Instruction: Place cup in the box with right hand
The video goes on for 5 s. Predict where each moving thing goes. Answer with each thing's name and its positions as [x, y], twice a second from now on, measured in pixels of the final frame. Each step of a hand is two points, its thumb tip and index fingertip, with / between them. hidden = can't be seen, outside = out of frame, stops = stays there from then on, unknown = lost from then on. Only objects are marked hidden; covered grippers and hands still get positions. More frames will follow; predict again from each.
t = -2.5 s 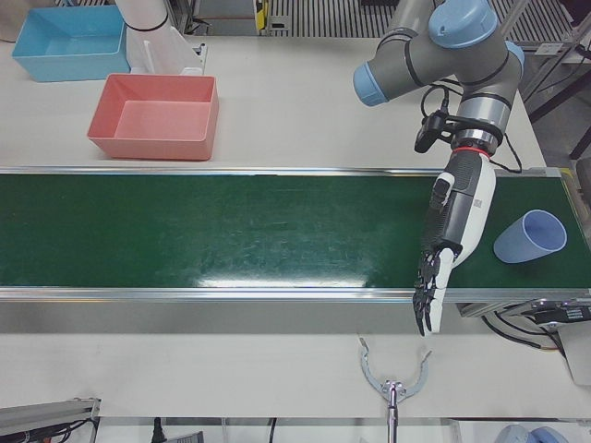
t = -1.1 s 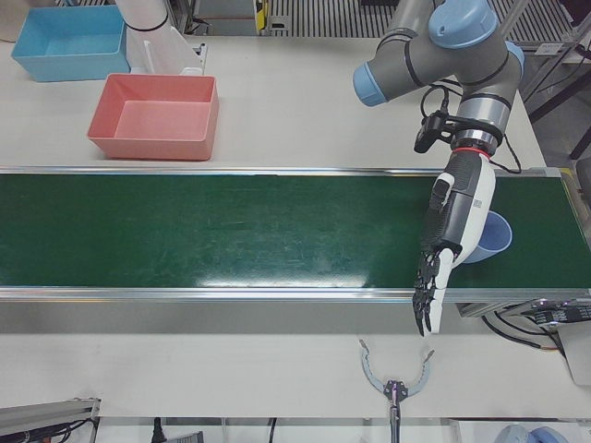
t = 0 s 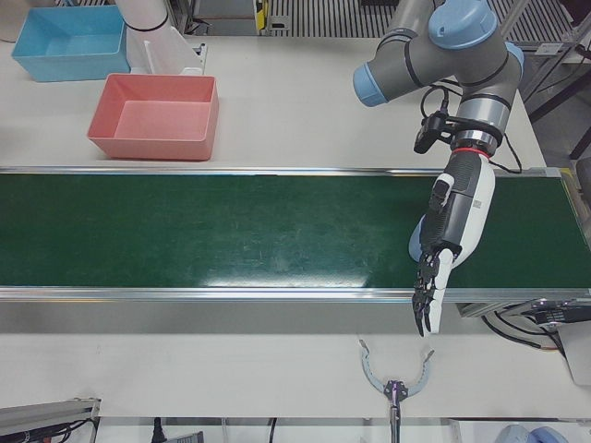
blue plastic cup: [438, 236] [421, 236] [404, 236] [387, 236] [370, 235] [346, 235] [325, 235] [307, 235] [286, 235] [265, 235] [244, 234]

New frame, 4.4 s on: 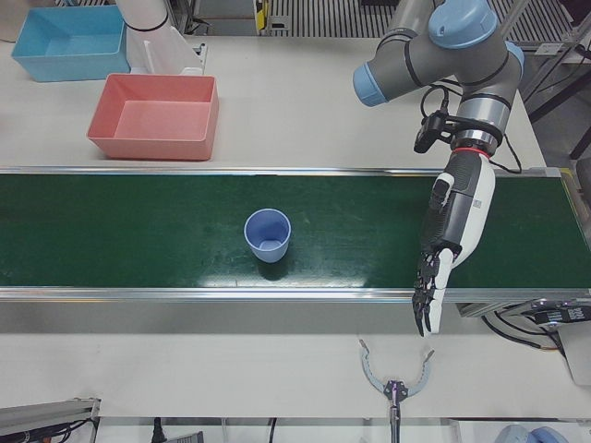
blue plastic cup: [268, 235] [246, 234] [229, 234] [212, 234] [192, 234] [171, 234] [149, 234] [128, 234] [110, 234] [91, 234] [71, 234]

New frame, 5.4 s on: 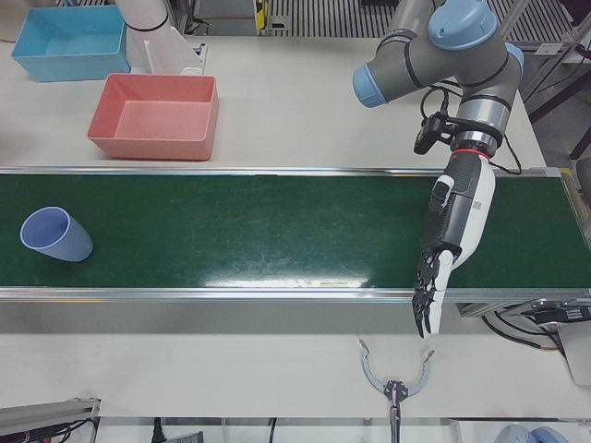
blue plastic cup: [56, 234] [36, 234] [21, 234] [7, 236] [0, 236] hidden hidden hidden hidden hidden hidden

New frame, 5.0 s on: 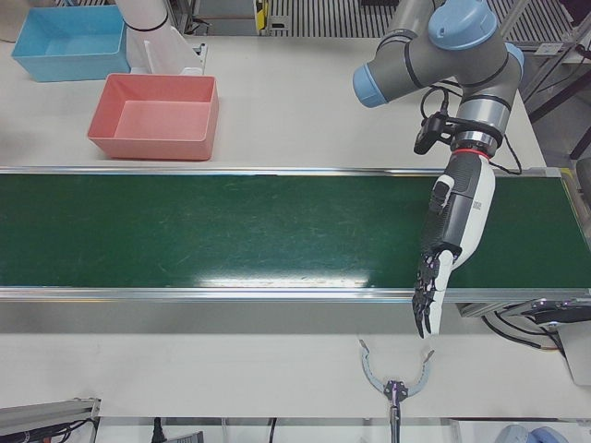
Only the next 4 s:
blue plastic cup: hidden hidden hidden [54, 69] [100, 93] [147, 117] [177, 132] [180, 135] [183, 138]
left robot hand: outside outside outside [71, 47]/[92, 89] [79, 33]/[109, 83] [87, 18]/[127, 77] [92, 9]/[138, 73] outside outside

